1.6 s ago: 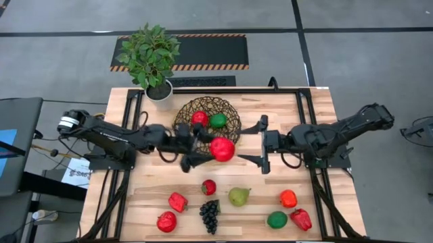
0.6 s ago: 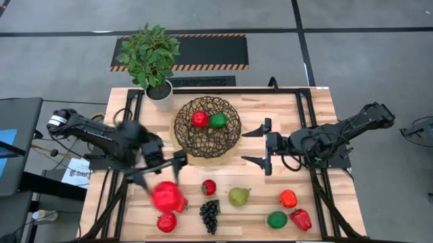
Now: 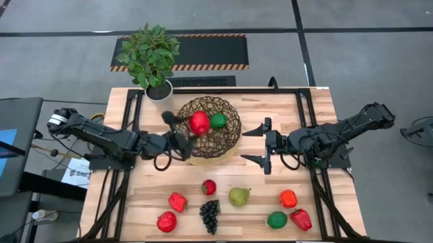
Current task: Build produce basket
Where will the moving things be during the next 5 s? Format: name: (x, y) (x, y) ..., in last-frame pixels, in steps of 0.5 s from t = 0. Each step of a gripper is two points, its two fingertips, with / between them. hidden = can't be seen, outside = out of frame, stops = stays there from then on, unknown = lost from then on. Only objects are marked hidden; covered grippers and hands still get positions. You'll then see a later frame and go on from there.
red pomegranate: (199, 124) (199, 121) (202, 124) (209, 130) (215, 133) (218, 134) (221, 132) (222, 132) stops
robot's left gripper: (192, 116)/(199, 131) (184, 106)/(195, 120) (198, 119)/(204, 134) (208, 127)/(212, 140) (212, 125)/(216, 139) (214, 126)/(217, 140) (217, 123)/(221, 137) (218, 123)/(222, 138) (221, 122)/(225, 138) (219, 138)/(219, 155) (227, 148)/(226, 168)
robot's right gripper: (240, 156)/(242, 135) (240, 155)/(242, 134) (240, 153)/(242, 132) (240, 153)/(242, 132) (240, 152)/(243, 132) (241, 153)/(243, 133) (241, 154)/(244, 135) (241, 153)/(244, 133) (240, 149)/(243, 130) (246, 151)/(253, 137) (247, 158)/(252, 145)

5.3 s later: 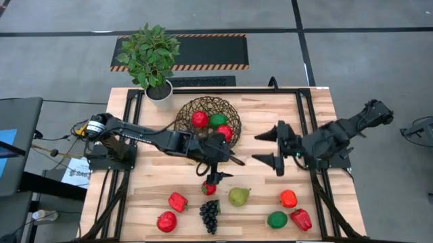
orange-red fruit: (288, 198) (288, 198) (288, 198) (288, 198) (281, 189) (269, 166) stops
robot's left gripper: (234, 154)/(233, 174) (232, 144)/(228, 166) (229, 146)/(228, 168) (227, 153)/(226, 174) (229, 152)/(229, 174) (225, 164)/(225, 185) (220, 175)/(222, 197) (220, 176)/(221, 198) (219, 173)/(221, 196) (219, 172)/(221, 194) (215, 158)/(218, 182)
robot's right gripper: (252, 158)/(254, 140) (274, 186)/(284, 174) (283, 199)/(298, 191) (280, 203)/(296, 195) (278, 196)/(292, 188) (276, 184)/(287, 173) (265, 170)/(273, 157) (268, 172)/(274, 160) (266, 170)/(271, 158) (264, 167)/(269, 157) (260, 163)/(264, 155)

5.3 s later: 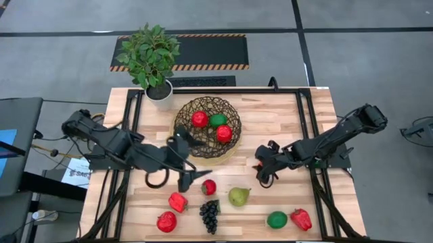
robot's left gripper: (208, 144)/(212, 168) (208, 141)/(213, 165) (208, 148)/(213, 171) (211, 157)/(216, 178) (223, 174)/(226, 195) (212, 133)/(217, 159) (209, 147)/(216, 168) (226, 164)/(230, 185) (217, 141)/(225, 161) (217, 161)/(226, 178) (217, 149)/(223, 173)
robot's right gripper: (252, 168)/(256, 159) (258, 169)/(261, 158) (265, 170)/(269, 154) (259, 167)/(262, 149) (264, 142)/(269, 122) (268, 155)/(275, 137) (266, 170)/(273, 153) (267, 164)/(275, 147) (268, 165)/(274, 149) (264, 164)/(271, 148) (258, 172)/(267, 157)

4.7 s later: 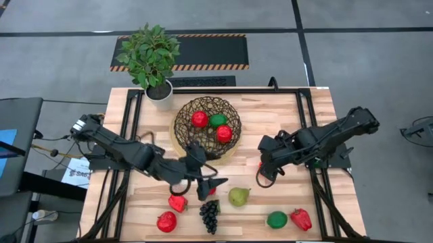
orange-red fruit: (267, 167) (267, 167) (267, 167) (267, 167) (267, 167) (265, 167) (264, 167) (263, 164) (260, 155) (257, 152) (254, 154)
robot's left gripper: (221, 157)/(228, 178) (211, 142)/(217, 166) (213, 138)/(220, 161) (219, 136)/(226, 158) (220, 133)/(229, 154) (219, 137)/(227, 158) (218, 143)/(226, 164) (215, 146)/(220, 168) (213, 144)/(220, 164) (231, 166)/(232, 186) (233, 152)/(234, 172)
robot's right gripper: (261, 166)/(269, 150) (259, 177)/(268, 162) (260, 177)/(270, 162) (273, 177)/(280, 161) (268, 171)/(273, 156) (264, 173)/(269, 159) (264, 171)/(268, 159) (260, 172)/(266, 161) (254, 162)/(259, 151) (251, 160)/(255, 147) (249, 163)/(251, 148)

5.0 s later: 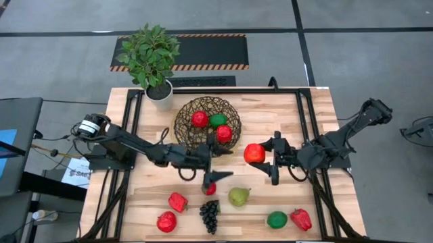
orange-red fruit: (254, 154) (252, 153) (240, 158) (232, 163) (232, 163) (234, 157) (222, 149) (213, 143) (204, 138) (197, 132) (195, 127)
robot's left gripper: (233, 152)/(234, 172) (234, 145)/(235, 165) (236, 146)/(235, 167) (238, 155)/(235, 176) (238, 155)/(236, 172) (240, 148)/(239, 166) (226, 139)/(228, 156) (195, 133)/(201, 148) (195, 131)/(202, 145) (197, 122)/(204, 134) (195, 122)/(201, 134)
robot's right gripper: (249, 163)/(251, 148) (246, 162)/(248, 146) (234, 168)/(235, 152) (228, 173)/(229, 158) (227, 172)/(228, 156) (231, 173)/(234, 156) (236, 173)/(241, 157) (240, 169)/(246, 154) (239, 165)/(246, 151) stops

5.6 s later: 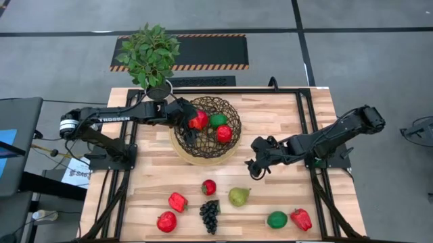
orange-red fruit: (193, 122) (196, 126) (195, 125) (194, 127) (194, 129) stops
robot's left gripper: (194, 118)/(199, 130) (197, 124)/(202, 135) (196, 121)/(202, 132) (194, 118)/(201, 130) (194, 121)/(201, 132) (192, 118)/(199, 131) (200, 110)/(207, 125) (209, 130)/(213, 147) (212, 160)/(214, 180) (208, 171)/(209, 193) (207, 175)/(208, 197)
robot's right gripper: (245, 163)/(254, 151) (246, 162)/(256, 150) (246, 161)/(255, 149) (245, 161)/(254, 148) (245, 161)/(254, 148) (245, 161)/(254, 148) (246, 163)/(255, 150) (260, 170)/(270, 158) (269, 188)/(280, 176) (284, 206)/(295, 193) (301, 198)/(315, 187)

